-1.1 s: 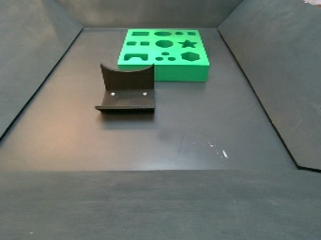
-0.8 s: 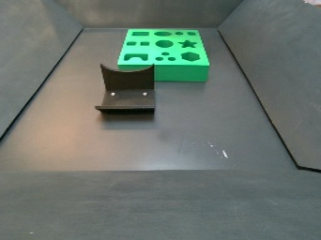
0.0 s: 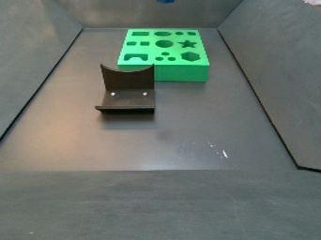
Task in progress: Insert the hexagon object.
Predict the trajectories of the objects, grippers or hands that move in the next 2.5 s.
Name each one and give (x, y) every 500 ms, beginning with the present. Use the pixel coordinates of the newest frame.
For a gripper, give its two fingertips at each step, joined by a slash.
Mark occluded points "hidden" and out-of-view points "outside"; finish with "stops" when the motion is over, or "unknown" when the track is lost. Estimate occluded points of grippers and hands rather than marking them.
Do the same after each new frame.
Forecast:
blue hexagonal peg: (166, 0) (173, 2) (188, 18) (191, 25) (201, 24) (197, 31)
robot gripper: outside outside outside (180, 7)/(205, 13) (191, 10)/(216, 14) (185, 21)/(210, 25)

